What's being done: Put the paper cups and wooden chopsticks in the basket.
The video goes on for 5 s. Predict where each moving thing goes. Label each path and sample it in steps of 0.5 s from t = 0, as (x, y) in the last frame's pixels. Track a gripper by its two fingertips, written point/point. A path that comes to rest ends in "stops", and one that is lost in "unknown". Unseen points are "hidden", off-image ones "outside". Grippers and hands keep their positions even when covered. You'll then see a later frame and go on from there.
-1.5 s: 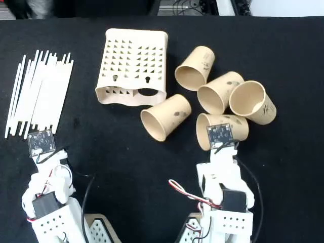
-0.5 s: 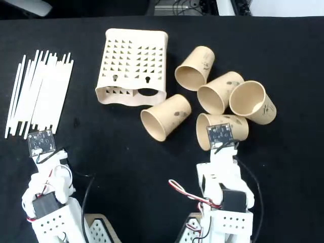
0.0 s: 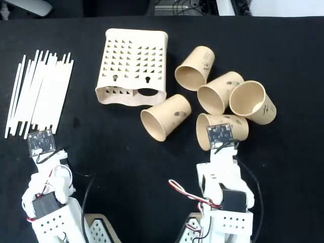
left gripper: (61, 163)/(65, 162) (61, 163)/(65, 162) (61, 163)/(65, 162) (64, 161)/(68, 160) (68, 159)/(72, 158) (71, 154)/(79, 153) (73, 151)/(82, 151) (74, 153)/(79, 153) (74, 153)/(79, 153) (64, 122)/(74, 122) (76, 106)/(91, 105)
right gripper: (213, 158)/(218, 157) (213, 158)/(218, 157) (213, 158)/(218, 157) (213, 158)/(218, 157) (213, 158)/(218, 157) (213, 158)/(218, 157) (213, 158)/(218, 157) (212, 158)/(217, 157) (209, 158)/(214, 155) (199, 140)/(211, 131) (187, 115)/(200, 106)

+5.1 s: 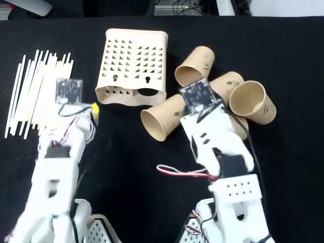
beige plastic basket: (133, 67) (130, 67) (126, 67) (124, 72) (122, 85) (121, 87) stops
brown paper cup: (166, 117) (166, 117) (165, 117) (167, 118) (171, 122) (174, 124) (174, 123) (174, 123) (175, 124) (175, 129) (168, 101)
left gripper: (80, 104)/(95, 103) (84, 95)/(96, 95) (88, 86)/(96, 86) (89, 77)/(95, 77) (85, 69)/(91, 69) (76, 59)/(92, 58) (49, 61)/(70, 63) (49, 122)/(75, 119) (57, 138)/(82, 134) (58, 138)/(82, 135) (55, 139)/(79, 133)
right gripper: (184, 109)/(197, 101) (182, 110)/(195, 103) (180, 111)/(193, 105) (179, 111)/(192, 106) (180, 111)/(193, 106) (178, 115)/(191, 108) (170, 132)/(184, 115) (167, 135)/(180, 116) (173, 129)/(187, 110) (182, 128)/(189, 121) (178, 99)/(184, 95)

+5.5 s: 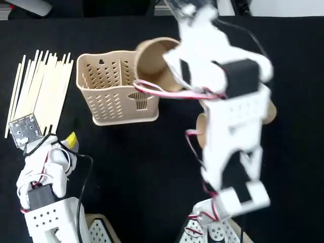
beige plastic basket: (121, 87) (121, 87) (129, 84) (123, 89) stops
brown paper cup: (158, 65) (144, 64) (148, 68) (142, 75) (142, 75) (142, 75) (142, 75) (142, 75) (142, 75) (142, 75) (142, 73)
brown paper cup: (222, 131) (222, 131) (222, 131) (222, 131) (222, 131) (222, 131) (223, 133) (215, 136) (188, 118) (156, 75) (137, 49)
brown paper cup: (253, 103) (253, 103) (253, 103) (253, 103) (253, 103) (253, 102) (254, 101) (253, 112) (254, 150) (264, 184) (272, 209)
right gripper: (171, 63)/(177, 59) (157, 62)/(163, 58) (158, 65)/(164, 60) (158, 57)/(169, 50) (186, 93)/(198, 82) (208, 125)/(223, 109) (219, 129)/(234, 110) (219, 130)/(225, 125) (198, 114)/(204, 109) (170, 73)/(176, 69) (152, 49)/(158, 45)

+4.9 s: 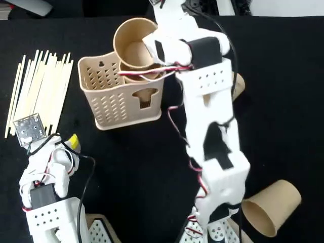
brown paper cup: (138, 48) (137, 54) (143, 66) (145, 69) (144, 65) (140, 72) stops
brown paper cup: (271, 208) (276, 213) stops
brown paper cup: (221, 93) (221, 93) (221, 93) (221, 93) (221, 93) hidden (221, 93) (221, 93) (219, 92) (212, 90) (213, 96)
brown paper cup: hidden hidden hidden (195, 68) (195, 68) (195, 68) (195, 68) (195, 68) (193, 67) (183, 59) (166, 37)
right gripper: (152, 48)/(158, 44) (150, 54)/(156, 50) (155, 61)/(161, 57) (158, 64)/(164, 60) (158, 62)/(165, 57) (175, 63)/(188, 55) (204, 83)/(218, 70) (214, 104)/(231, 89) (215, 102)/(230, 87) (217, 98)/(225, 92) (221, 96)/(227, 92)

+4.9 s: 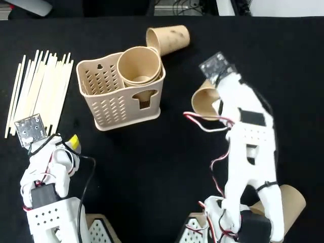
brown paper cup: (213, 96) (213, 98) (201, 89) (184, 82) (150, 85) (131, 69) (130, 60) (130, 51) (129, 45) (128, 51) (132, 58)
brown paper cup: (168, 41) (160, 23) (160, 19) (159, 16) stops
right gripper: (221, 96)/(226, 92) (223, 93)/(228, 89) (215, 84)/(221, 80) (202, 76)/(209, 70) (168, 69)/(174, 60) (142, 49)/(148, 40) (140, 43)/(146, 35) (139, 36)/(144, 29) (137, 32)/(143, 25) (135, 36)/(144, 28) (148, 38)/(160, 29)

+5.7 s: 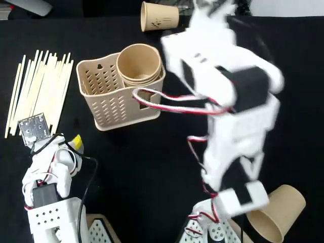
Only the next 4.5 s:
right gripper: (165, 39)/(182, 30) (240, 111)/(256, 98) (262, 183)/(279, 171) (270, 200)/(286, 186) (269, 202)/(284, 187) (268, 206)/(284, 188) (278, 209)/(291, 189) (291, 211)/(301, 192) (299, 213)/(307, 194) (300, 216)/(307, 198)

